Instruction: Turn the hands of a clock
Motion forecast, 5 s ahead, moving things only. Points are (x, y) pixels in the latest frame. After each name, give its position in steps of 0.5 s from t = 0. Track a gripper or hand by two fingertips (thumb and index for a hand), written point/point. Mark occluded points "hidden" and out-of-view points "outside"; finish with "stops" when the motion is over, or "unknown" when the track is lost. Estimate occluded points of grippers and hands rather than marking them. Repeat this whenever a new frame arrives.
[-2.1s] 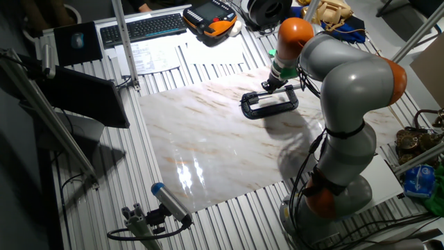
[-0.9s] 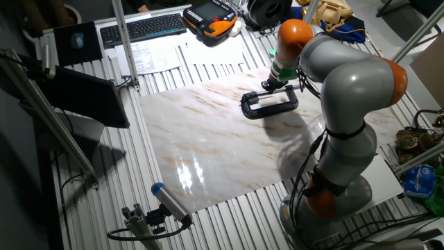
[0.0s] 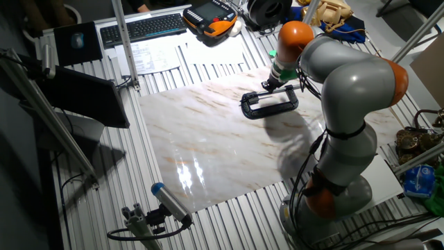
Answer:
gripper: (270, 90)/(270, 90) (269, 87)/(269, 87) (268, 85)/(268, 85) (267, 84)/(267, 84) (267, 80)/(267, 80) (268, 82)/(268, 82) (267, 86)/(267, 86) (267, 88)/(267, 88) stops

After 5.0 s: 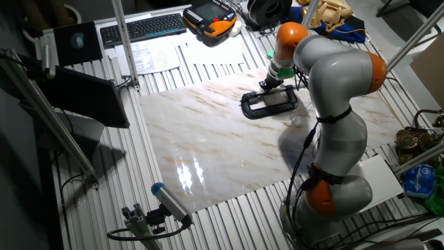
gripper: (266, 91)/(266, 91) (266, 92)/(266, 92) (266, 93)/(266, 93) (266, 95)/(266, 95) (264, 97)/(264, 97) (264, 94)/(264, 94) (264, 96)/(264, 96) (263, 98)/(263, 98) stops

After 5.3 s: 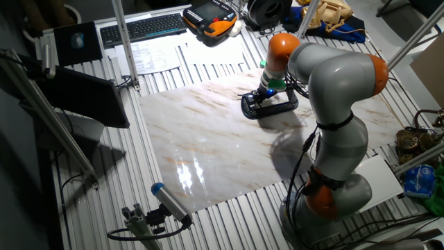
gripper: (259, 101)/(259, 101) (259, 101)/(259, 101) (258, 101)/(258, 101) (258, 101)/(258, 101) (259, 100)/(259, 100) (259, 101)/(259, 101) (258, 101)/(258, 101) (258, 100)/(258, 100) (260, 96)/(260, 96) (266, 88)/(266, 88) (270, 80)/(270, 80)

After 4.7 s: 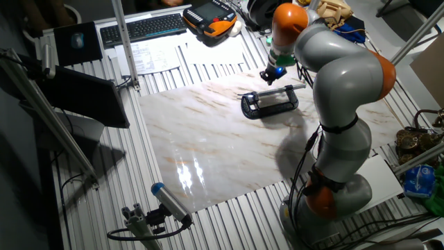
human hand: (165, 1)/(167, 5) (161, 3)/(160, 7) (157, 3)/(156, 8) (159, 4)/(159, 9) (162, 5)/(162, 9) (162, 6)/(164, 8) (160, 6)/(163, 8) (159, 6)/(162, 8) (159, 6)/(162, 8) (161, 7)/(163, 10) (166, 8)/(165, 14)

